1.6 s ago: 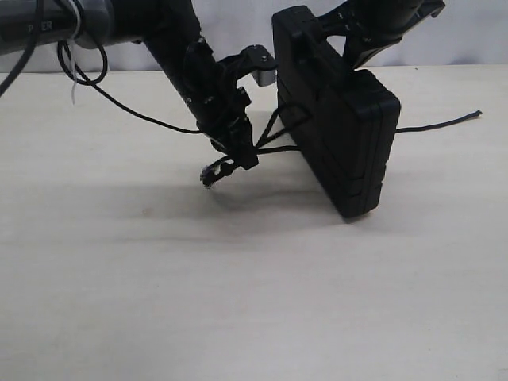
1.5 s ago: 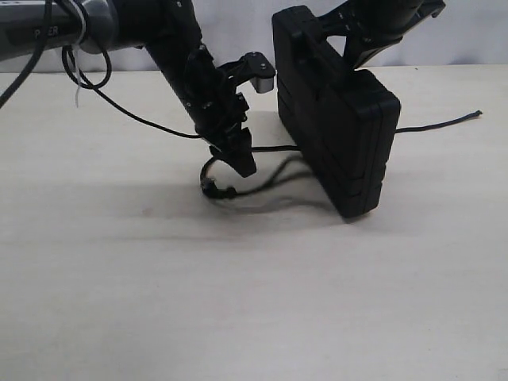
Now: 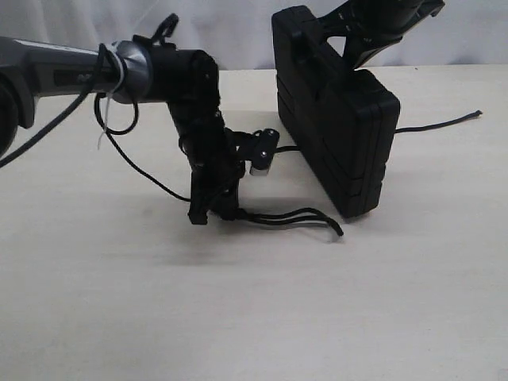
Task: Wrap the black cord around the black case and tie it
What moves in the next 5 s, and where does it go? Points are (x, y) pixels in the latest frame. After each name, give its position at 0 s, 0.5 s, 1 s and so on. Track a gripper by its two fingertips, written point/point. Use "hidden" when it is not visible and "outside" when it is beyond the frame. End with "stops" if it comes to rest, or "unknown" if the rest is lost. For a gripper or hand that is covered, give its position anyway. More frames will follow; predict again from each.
black cord: (302, 168) (298, 146) (294, 124) (296, 113) (305, 119) (314, 125) (318, 125) (319, 121) (322, 117) (325, 115) (327, 115)
robot's left gripper: (233, 217)/(232, 220) (221, 141)/(221, 143) (220, 113)/(221, 114) (221, 90)/(222, 91) (236, 132)/(236, 133) (253, 148)/(254, 150) (248, 122)/(249, 125) (249, 99)/(250, 102) (259, 95)/(260, 99) (261, 96)/(262, 99) (267, 98)/(268, 101)
robot's right gripper: (348, 65)/(351, 64) (348, 65)/(351, 64) (348, 65)/(351, 64) (348, 65)/(351, 64) (348, 65)/(351, 64) (348, 65)/(351, 64) (348, 65)/(351, 64) (338, 68)/(360, 61) (339, 55)/(362, 49) (325, 73)/(347, 69) (315, 76)/(336, 72)

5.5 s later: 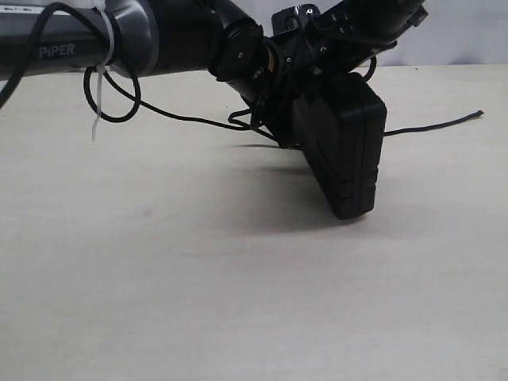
black plastic case: (332, 117) (337, 117) (338, 117) (339, 117) (334, 121) (306, 141) (277, 161) (260, 173) stops
black cord: (329, 115) (332, 115) (332, 116) (332, 117) (331, 118) (327, 122) (322, 125) (320, 132) (322, 139) (323, 146) (321, 138)
robot's left gripper: (287, 101)/(288, 104) (288, 100)/(289, 104) (289, 100)/(290, 104) (288, 101)/(289, 105) (283, 97)/(290, 114) (258, 45)/(269, 77) (238, 46)/(251, 77) (254, 105)/(264, 133) (250, 143)/(256, 169) (284, 163)/(284, 189) (270, 152)/(270, 161)
robot's right gripper: (317, 76)/(338, 71) (385, 26)/(409, 14) (373, 60)/(393, 39) (362, 74)/(375, 61) (373, 66)/(376, 64) (348, 76)/(350, 74) (327, 77)/(329, 76) (322, 103)/(324, 102) (336, 100)/(349, 91) (447, 117)/(464, 116) (462, 129)/(490, 137)

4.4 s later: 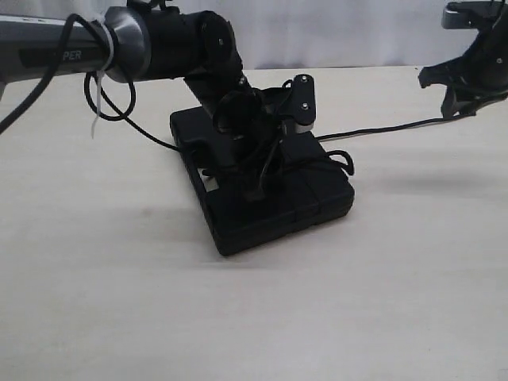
black cord: (323, 148) (321, 140) (319, 132) (319, 129) (321, 132) (323, 139) (325, 146) (328, 153) (330, 160) (333, 163) (306, 155)
robot's left gripper: (285, 169)/(284, 196) (273, 159)/(273, 167) (276, 120)/(276, 129) (276, 118)/(277, 127) (276, 118)/(277, 127) (274, 123)/(275, 132) (281, 135)/(282, 143) (279, 140)/(280, 149) (281, 141)/(282, 149) (277, 154)/(277, 162) (273, 166)/(272, 175)
robot's right gripper: (444, 114)/(460, 114) (456, 127)/(484, 132) (415, 117)/(429, 137) (402, 99)/(422, 111) (400, 92)/(403, 92) (409, 134)/(412, 134) (379, 204)/(380, 205) (422, 209)/(443, 205) (406, 240)/(424, 230) (407, 224)/(409, 223) (362, 121)/(365, 122)

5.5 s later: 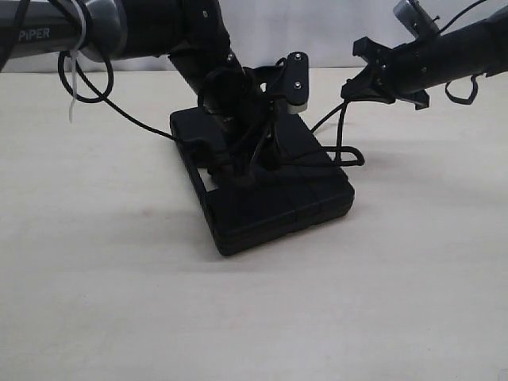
black cord: (300, 148) (300, 142) (298, 138) (298, 145) (298, 156) (298, 156) (298, 156) (298, 156) (296, 154) (290, 151) (290, 152)
robot's left gripper: (280, 161)/(279, 169) (285, 147)/(286, 155) (282, 121)/(285, 130) (276, 131)/(281, 151) (278, 108)/(289, 143) (340, 196)/(359, 211) (347, 181)/(372, 188) (356, 181)/(359, 182) (353, 193)/(355, 195) (328, 181)/(330, 182) (335, 194)/(336, 195)
robot's right gripper: (343, 94)/(345, 96) (339, 93)/(341, 94) (335, 113)/(337, 115) (339, 120)/(341, 121) (339, 120)/(341, 121) (339, 120)/(341, 121) (339, 120)/(341, 121) (338, 121)/(340, 122) (328, 105)/(342, 114) (383, 145)/(402, 143) (331, 186)/(344, 164)

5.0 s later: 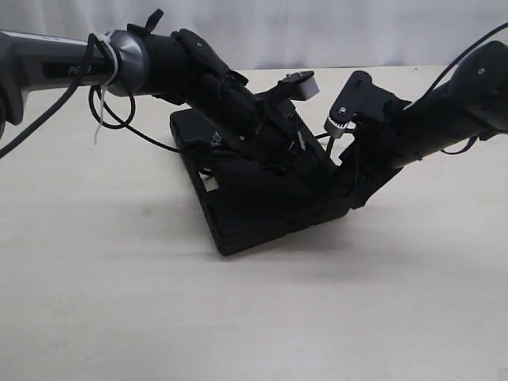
black cord: (290, 152) (290, 152) (287, 156) (283, 167) (282, 175) (283, 159) stops
robot's left gripper: (335, 194)/(336, 195) (337, 193)/(338, 194) (319, 193)/(321, 195) (286, 201)/(296, 221) (294, 223)/(303, 244) (307, 150)/(323, 174) (306, 141)/(323, 165) (301, 142)/(315, 169) (300, 144)/(314, 170) (299, 152)/(311, 179) (289, 153)/(300, 181)
robot's right gripper: (331, 186)/(344, 164) (335, 168)/(337, 165) (351, 182)/(363, 161) (351, 184)/(365, 159) (348, 177)/(365, 153) (346, 173)/(364, 154) (337, 164)/(360, 153) (339, 200)/(334, 169) (331, 176)/(329, 159) (330, 191)/(327, 171) (329, 154)/(329, 151)

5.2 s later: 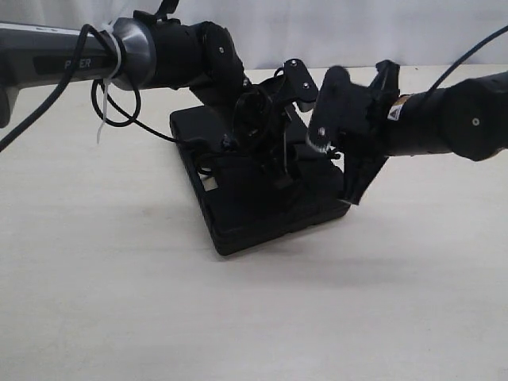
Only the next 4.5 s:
black plastic case: (260, 173) (260, 173) (260, 173) (260, 173) (255, 177) (244, 185) (234, 191) (233, 184) stops
black cord: (282, 160) (285, 158) (284, 158) (282, 154) (287, 143) (300, 139) (307, 142) (313, 137) (322, 138) (328, 140)
robot's left gripper: (288, 154)/(300, 181) (287, 155)/(300, 182) (287, 159)/(299, 185) (288, 150)/(301, 176) (295, 138)/(300, 145) (294, 130)/(298, 137) (279, 130)/(283, 138) (236, 138)/(241, 146) (221, 115)/(226, 122) (306, 130)/(310, 139)
robot's right gripper: (329, 142)/(330, 139) (320, 172)/(346, 174) (298, 161)/(322, 169) (305, 176)/(308, 176) (316, 94)/(319, 94) (335, 49)/(339, 49) (350, 41)/(354, 40) (370, 19)/(374, 18) (408, 40)/(412, 38) (441, 67)/(445, 66)

